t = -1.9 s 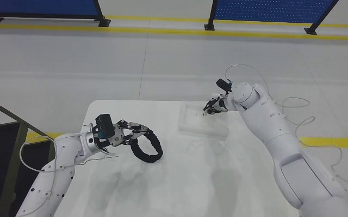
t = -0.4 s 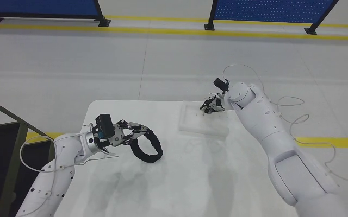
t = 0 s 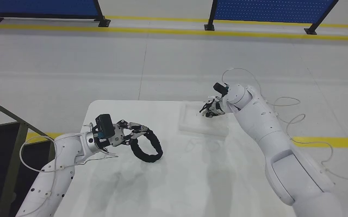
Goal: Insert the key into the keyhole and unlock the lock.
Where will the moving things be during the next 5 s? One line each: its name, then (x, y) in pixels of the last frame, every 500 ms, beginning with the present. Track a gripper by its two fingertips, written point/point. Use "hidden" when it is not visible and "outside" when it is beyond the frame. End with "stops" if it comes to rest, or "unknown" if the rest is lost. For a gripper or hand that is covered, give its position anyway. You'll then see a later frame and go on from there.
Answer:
robot's right gripper: (205, 112)/(205, 113) (199, 109)/(208, 114) (195, 103)/(212, 116) (197, 108)/(207, 116) (203, 114)/(203, 114) (205, 112)/(205, 112) (205, 111)/(205, 112) (206, 118)/(206, 118) (202, 113)/(210, 117) (205, 115)/(208, 117) (207, 114)/(207, 114)

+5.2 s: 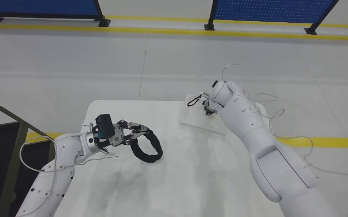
black chain lock: (146, 145) (146, 145) (146, 145) (146, 145) (146, 145) (146, 145) (156, 146) (166, 148) (174, 149) (174, 149) (179, 150)
small silver key: (207, 111) (207, 110) (207, 114) (203, 120) (198, 125) (194, 130) (196, 135) (198, 139) (199, 144) (198, 149) (198, 149)
robot's left gripper: (144, 124)/(144, 125) (144, 124)/(144, 125) (144, 124)/(144, 125) (144, 124)/(144, 125) (144, 124)/(144, 125) (144, 124)/(144, 125) (160, 130)/(161, 131) (177, 131)/(177, 131) (182, 132)/(182, 133) (183, 134)/(183, 134) (191, 136)/(191, 136)
robot's right gripper: (206, 110)/(206, 110) (206, 109)/(206, 110) (206, 112)/(207, 112) (199, 112)/(199, 112) (195, 129)/(195, 129) (195, 131)/(195, 131) (196, 133)/(197, 133) (199, 143)/(199, 142) (201, 145)/(201, 145) (199, 151)/(199, 151) (198, 151)/(199, 150)

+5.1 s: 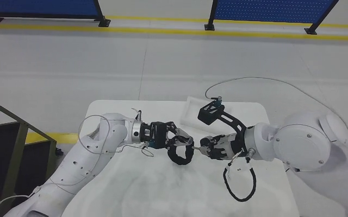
black chain lock: (181, 151) (182, 152) (182, 152) (183, 153) (183, 152) (183, 152) (184, 152) (179, 148) (175, 146) (174, 148) (177, 152)
small silver key: (198, 149) (200, 147) (200, 146) (199, 145) (199, 144) (197, 143) (196, 142) (192, 137) (187, 133) (187, 134) (190, 139)
robot's left gripper: (191, 136)/(191, 136) (194, 137)/(194, 138) (194, 137)/(194, 138) (195, 138)/(195, 138) (195, 138)/(195, 138) (196, 137)/(196, 138) (196, 137)/(196, 138) (190, 132)/(190, 132) (180, 126)/(180, 127) (184, 129)/(184, 130) (186, 134)/(186, 135)
robot's right gripper: (199, 150)/(200, 150) (201, 148)/(202, 147) (201, 147)/(201, 147) (200, 146)/(200, 146) (200, 145)/(200, 145) (197, 143)/(198, 143) (194, 142)/(195, 142) (180, 145)/(206, 133) (190, 158)/(210, 126) (194, 158)/(211, 125) (200, 161)/(207, 118)

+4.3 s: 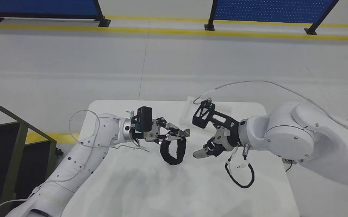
black chain lock: (173, 147) (176, 151) (178, 154) (179, 155) (179, 155) (180, 152) (182, 159) (178, 158) (177, 160) (178, 157) (178, 157)
small silver key: (185, 132) (188, 137) (191, 141) (192, 143) (191, 142) (190, 140) (189, 139) (186, 139) (183, 155) (185, 163) (185, 163)
robot's left gripper: (182, 129)/(182, 130) (184, 130)/(184, 131) (190, 138)/(190, 139) (191, 139)/(191, 140) (192, 139)/(192, 139) (193, 138)/(193, 138) (192, 136)/(192, 137) (178, 135)/(178, 135) (176, 136)/(174, 153) (165, 92)/(163, 129) (154, 57)/(154, 98)
robot's right gripper: (194, 158)/(211, 125) (195, 159)/(211, 123) (202, 162)/(199, 117) (195, 153)/(192, 133) (191, 145)/(191, 139) (192, 137)/(192, 137) (190, 137)/(191, 136) (189, 153)/(207, 119) (192, 152)/(208, 116) (191, 131)/(203, 98) (197, 104)/(207, 71)

